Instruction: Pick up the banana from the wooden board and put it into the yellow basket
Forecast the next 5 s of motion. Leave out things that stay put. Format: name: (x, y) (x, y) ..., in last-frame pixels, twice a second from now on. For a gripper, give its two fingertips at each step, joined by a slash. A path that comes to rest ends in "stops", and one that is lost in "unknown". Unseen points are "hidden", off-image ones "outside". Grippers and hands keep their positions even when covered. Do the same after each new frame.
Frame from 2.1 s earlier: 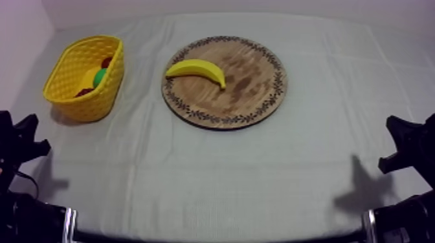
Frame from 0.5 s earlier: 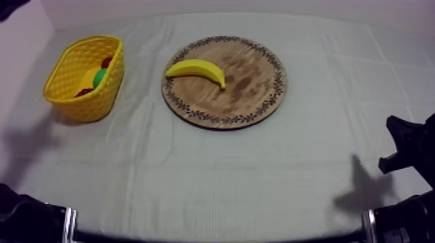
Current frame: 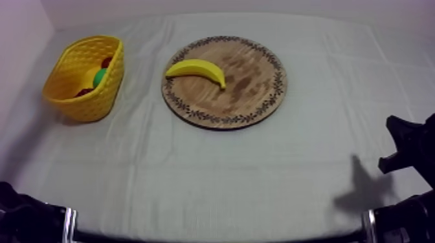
yellow banana: (197, 69) (197, 69) (197, 69) (197, 69) (197, 69) (197, 69) (197, 69) (197, 70) (197, 69) (198, 67) (197, 58)
robot's left gripper: outside outside outside outside (158, 2)/(170, 28) (163, 17)/(173, 45) (176, 40)/(184, 67) (191, 52)/(198, 76) (195, 56)/(200, 78) (195, 60)/(197, 73) (194, 56)/(197, 68)

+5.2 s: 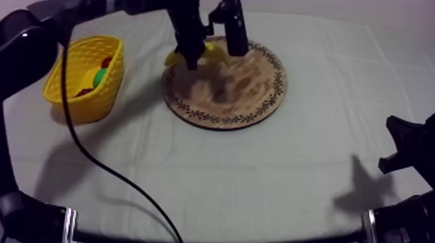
yellow banana: (197, 54) (149, 28) (97, 8) (78, 13) (76, 33) (74, 54) (77, 65) (81, 74) (83, 80) stops
robot's left gripper: (191, 47)/(194, 59) (143, 25)/(149, 38) outside/(98, 8) (61, 1)/(75, 3) (68, 37)/(81, 39) (67, 59)/(79, 62) (61, 55)/(80, 58) (56, 48)/(78, 52) (43, 30)/(60, 31) (19, 17)/(21, 16) outside

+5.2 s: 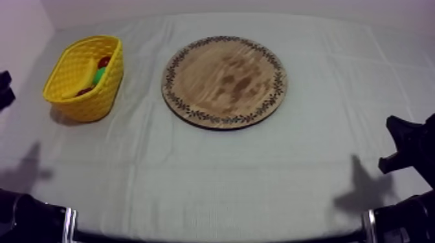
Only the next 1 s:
robot's left gripper: (7, 77)/(7, 77) (34, 118)/(35, 118) (34, 119)/(34, 119)

